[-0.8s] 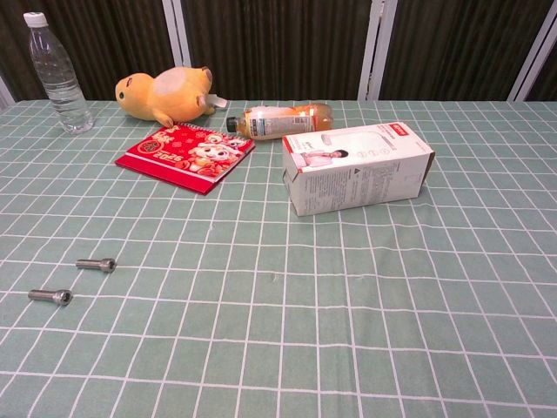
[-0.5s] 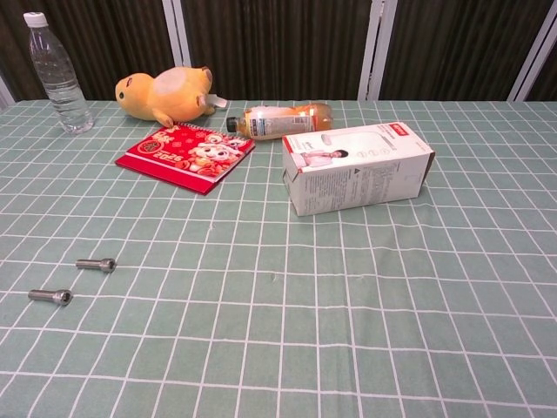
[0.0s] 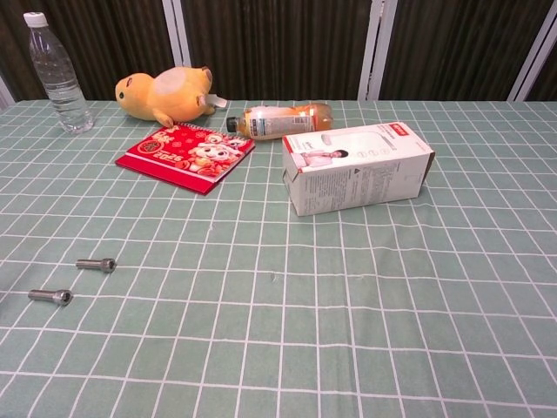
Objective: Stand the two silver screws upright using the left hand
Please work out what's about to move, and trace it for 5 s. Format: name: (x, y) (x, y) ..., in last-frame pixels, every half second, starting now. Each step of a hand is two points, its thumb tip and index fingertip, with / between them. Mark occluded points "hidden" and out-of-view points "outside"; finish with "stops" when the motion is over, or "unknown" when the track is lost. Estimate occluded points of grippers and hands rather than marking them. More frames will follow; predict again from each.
left robot hand: outside (15, 300)/(29, 279) (26, 302)/(37, 283) (37, 303)/(44, 288) (37, 300)/(43, 287) (33, 291)/(39, 279) (39, 287)/(48, 273) (36, 265)/(51, 243) (50, 243)/(68, 218) (91, 252)/(106, 229) (89, 263)/(101, 243)

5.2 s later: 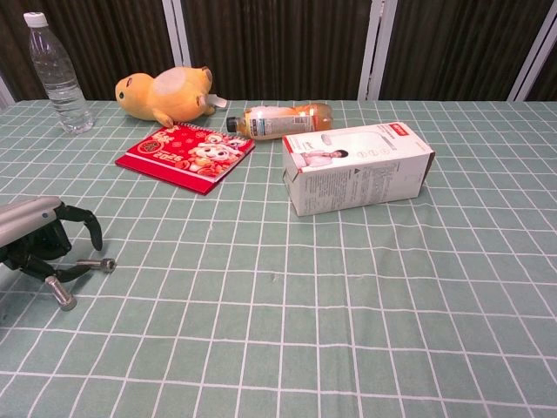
silver screw: (97, 265) (97, 264) (96, 262) (95, 256) (95, 254) (93, 258) (82, 250) (69, 246) (55, 246) (55, 246) (57, 251)
left robot hand: (88, 267)/(98, 248) (88, 270)/(92, 257) (86, 267)/(90, 255) (84, 258)/(87, 249) (83, 255)/(87, 246) (81, 259)/(84, 249) (70, 251)/(73, 240) (57, 246)/(60, 236) (44, 246)/(49, 234) (44, 246)/(49, 234) (47, 250)/(53, 238)

